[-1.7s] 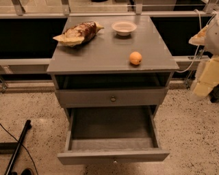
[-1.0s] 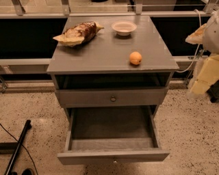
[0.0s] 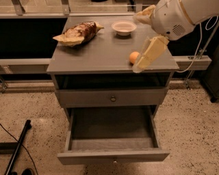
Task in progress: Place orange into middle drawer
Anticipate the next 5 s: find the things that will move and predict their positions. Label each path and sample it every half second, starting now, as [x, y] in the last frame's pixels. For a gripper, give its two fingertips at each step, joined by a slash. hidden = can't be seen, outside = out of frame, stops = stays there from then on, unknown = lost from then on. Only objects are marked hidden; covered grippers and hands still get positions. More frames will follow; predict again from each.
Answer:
orange: [136, 58] [136, 58] hidden hidden hidden [136, 58] [136, 58] [136, 58] [136, 58] [136, 55] [135, 48]
robot gripper with yellow fingers: [136, 71]/[134, 17] [134, 71]/[131, 16] [130, 68]/[131, 20] [123, 66]/[133, 26] [117, 68]/[133, 33] [123, 67]/[142, 36] [127, 66]/[149, 39] [126, 64]/[149, 41] [127, 61]/[144, 46] [128, 57]/[137, 48] [127, 51]/[134, 40]

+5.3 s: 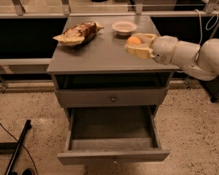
orange: [134, 43] [120, 52] [120, 53] [133, 73] [144, 90] [148, 101] [144, 110] [141, 122] [141, 126] [135, 127] [127, 129]
robot gripper with yellow fingers: [125, 48]/[132, 35] [112, 58]/[116, 43] [112, 59]/[116, 44] [126, 79]/[129, 65] [138, 95]/[141, 83] [142, 106]/[144, 94] [139, 115]/[140, 104] [137, 128]/[137, 116] [137, 132]/[137, 121] [130, 132]/[131, 121] [123, 133]/[124, 123]

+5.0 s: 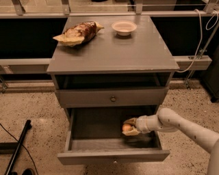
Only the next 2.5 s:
orange: [127, 129] [123, 130] [123, 130] [123, 131] [123, 132] [124, 133]
robot gripper with yellow fingers: [123, 133]/[124, 123] [119, 134]/[120, 124] [118, 134]/[120, 124] [119, 135]/[121, 123] [123, 138]/[125, 119] [126, 140]/[129, 115]

